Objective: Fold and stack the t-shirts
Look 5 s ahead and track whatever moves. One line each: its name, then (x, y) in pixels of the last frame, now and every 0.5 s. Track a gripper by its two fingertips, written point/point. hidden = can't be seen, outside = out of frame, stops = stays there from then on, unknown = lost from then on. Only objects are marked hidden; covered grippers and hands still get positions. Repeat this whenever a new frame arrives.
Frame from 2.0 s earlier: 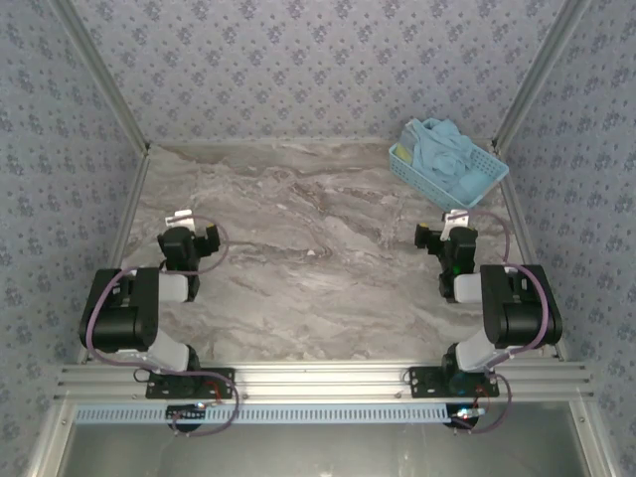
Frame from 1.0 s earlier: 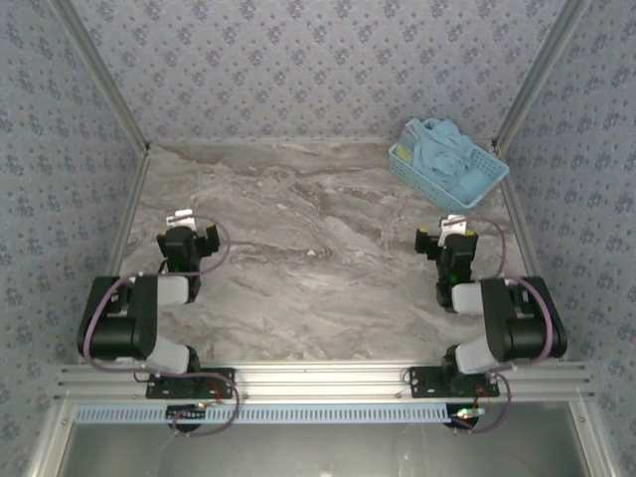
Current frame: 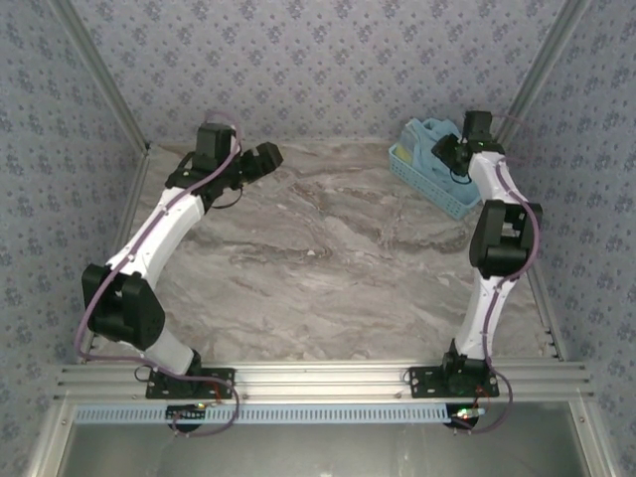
light blue t-shirt: (439, 156) (439, 156) (427, 133) (414, 111) (380, 142) (342, 187) (303, 232) (295, 241) (299, 240) (316, 230) (317, 200)
robot's left gripper: (253, 171)/(277, 156) (263, 167)/(285, 154) (263, 172)/(283, 160) (253, 176)/(275, 165) (214, 184)/(238, 170) (243, 231)/(262, 224) (278, 243)/(305, 251) (310, 220)/(336, 235) (325, 232)/(335, 239) (377, 177)/(378, 177) (272, 87)/(273, 86)
robot's right gripper: (439, 150)/(450, 161) (428, 158)/(433, 164) (449, 118)/(449, 118) (438, 19)/(438, 19) (318, 103)/(319, 103) (319, 191)/(320, 191) (341, 179)/(353, 187) (380, 196)/(392, 206) (414, 198)/(426, 213) (422, 202)/(434, 215) (425, 185)/(440, 197)

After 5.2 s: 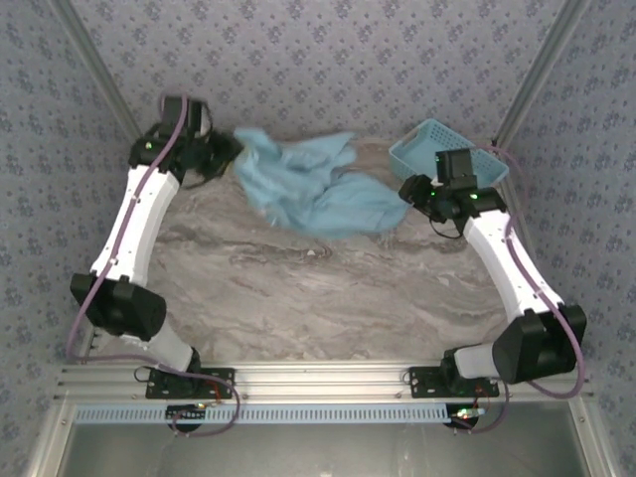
light blue t-shirt: (317, 189) (308, 199) (300, 209) (298, 211) (298, 211) (298, 211) (298, 211) (296, 210) (297, 213) (304, 222) (306, 230)
robot's left gripper: (231, 160)/(239, 150) (237, 235)/(253, 217) (279, 222)/(287, 205) (255, 209)/(255, 208) (273, 231)/(279, 212) (288, 220)/(295, 198) (288, 211)/(288, 211) (269, 197)/(270, 196) (229, 203)/(229, 202) (172, 222)/(172, 221) (192, 239)/(193, 238)
robot's right gripper: (406, 192)/(421, 203) (368, 223)/(381, 232) (368, 208)/(379, 220) (364, 220)/(375, 230) (350, 236)/(357, 243) (354, 238)/(363, 247) (357, 240)/(366, 249) (356, 241)/(357, 241) (374, 202)/(374, 202) (395, 182)/(395, 183) (381, 188)/(392, 200)

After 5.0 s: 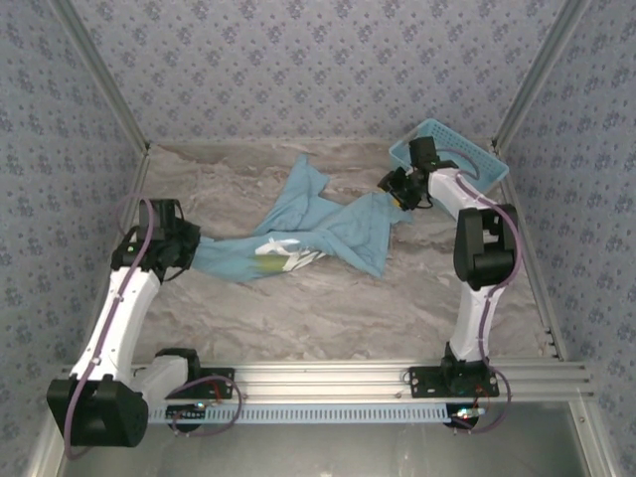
light blue t-shirt: (306, 230) (304, 231) (305, 233) (306, 235) (309, 240) (316, 249) (315, 249) (314, 249) (314, 249) (314, 249) (314, 239)
robot's left gripper: (193, 239)/(193, 238) (198, 246)/(198, 245) (199, 246)/(199, 246) (199, 246)/(199, 245) (206, 245)/(207, 245) (209, 277)/(209, 276) (203, 303)/(204, 303) (206, 306)/(206, 305) (207, 304)/(207, 304) (208, 303)/(208, 303) (212, 294)/(212, 293)
robot's right gripper: (382, 189)/(393, 200) (364, 240)/(375, 249) (355, 231)/(359, 235) (374, 221)/(374, 222) (407, 241)/(408, 242) (409, 248)/(409, 248) (409, 212)/(415, 218) (410, 259)/(419, 268) (404, 273)/(411, 282) (405, 278)/(414, 289) (410, 254)/(410, 254)

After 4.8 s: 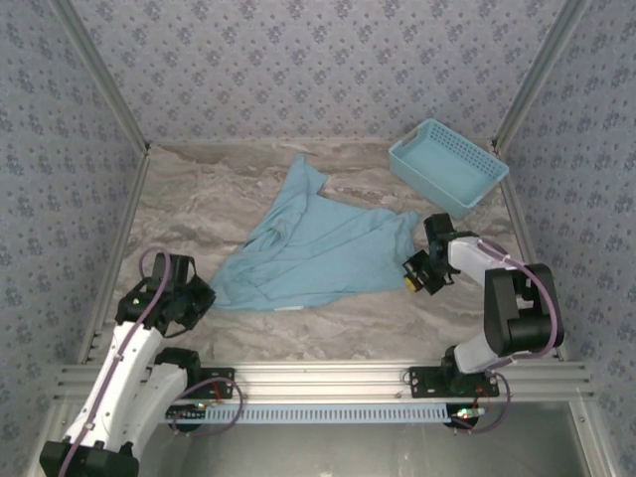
light blue t-shirt: (314, 249) (313, 224) (310, 126) (305, 142) (307, 196) (308, 197) (309, 198) (309, 199) (306, 201) (302, 205) (300, 208)
robot's left gripper: (209, 301)/(210, 301) (211, 225)/(211, 224) (149, 50)/(149, 49) (196, 217)/(201, 205) (202, 301)/(209, 279) (207, 231)/(216, 217) (210, 273)/(219, 258) (232, 265)/(236, 254) (220, 271)/(221, 270) (197, 299)/(197, 298) (194, 308)/(205, 293)
robot's right gripper: (409, 284)/(409, 285) (419, 181)/(420, 181) (438, 68)/(438, 69) (421, 158)/(421, 158) (403, 257)/(404, 258) (409, 264)/(409, 265) (408, 265)/(408, 265) (407, 265)/(407, 266) (406, 263)/(407, 264) (409, 274)/(409, 274) (408, 270)/(408, 270)

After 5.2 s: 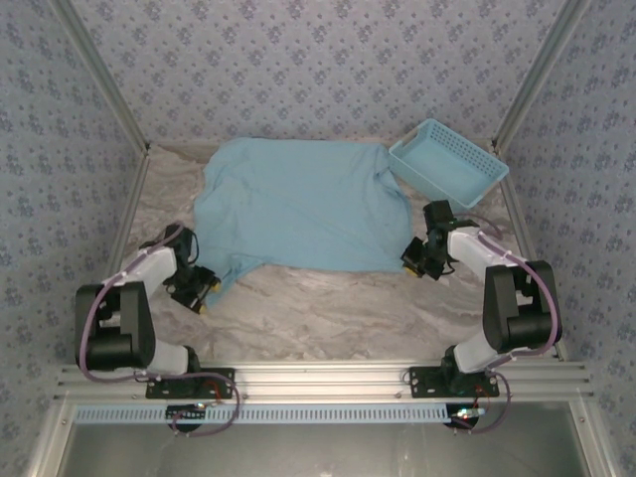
light blue t-shirt: (300, 208) (300, 205) (288, 186) (284, 214) (275, 195) (258, 105) (266, 209) (277, 217) (287, 225) (293, 231) (288, 231)
robot's left gripper: (204, 307)/(214, 292) (198, 260)/(199, 260) (123, 204)/(123, 203) (118, 140)/(118, 140) (110, 70)/(110, 69) (99, 120)/(99, 119) (205, 303)/(205, 303) (218, 327)/(219, 326) (219, 330)/(223, 323) (206, 258)/(209, 250) (197, 232)/(198, 228)
robot's right gripper: (408, 270)/(408, 270) (404, 243)/(405, 243) (422, 163)/(423, 163) (414, 132)/(415, 133) (402, 81)/(402, 82) (421, 75)/(421, 76) (386, 225)/(386, 226) (402, 262)/(403, 262) (412, 282)/(416, 285) (403, 222)/(410, 226) (405, 180)/(410, 185)

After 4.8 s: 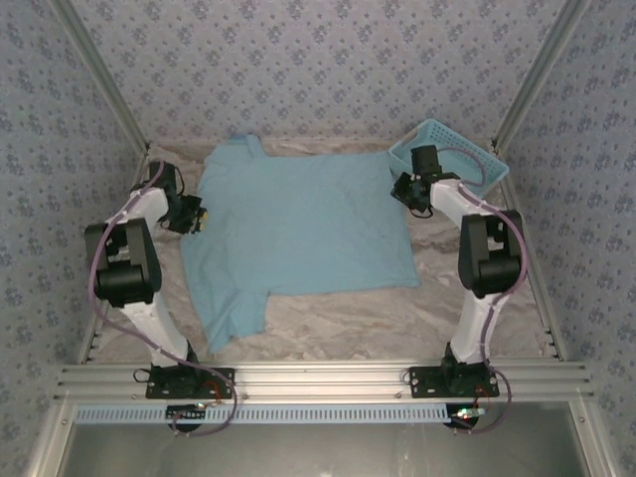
light blue t-shirt: (293, 231) (281, 232) (281, 232) (281, 232) (281, 232) (281, 232) (281, 232) (286, 231) (303, 229) (314, 227) (314, 227)
light blue plastic basket: (448, 168) (469, 163) stops
robot's left gripper: (202, 225)/(203, 220) (185, 234)/(186, 230) (177, 232)/(184, 219) (196, 342)/(204, 326) (208, 354)/(216, 339) (209, 338)/(210, 338) (199, 311)/(205, 302) (198, 275)/(205, 264) (217, 290)/(226, 278) (227, 344)/(238, 335) (225, 344)/(238, 336)
robot's right gripper: (398, 194)/(403, 198) (420, 171)/(424, 177) (397, 178)/(403, 186) (401, 260)/(410, 272) (397, 266)/(407, 277) (395, 266)/(405, 277) (389, 261)/(397, 267) (358, 229)/(364, 233) (394, 219)/(400, 225) (404, 201)/(413, 211) (397, 233)/(408, 242)

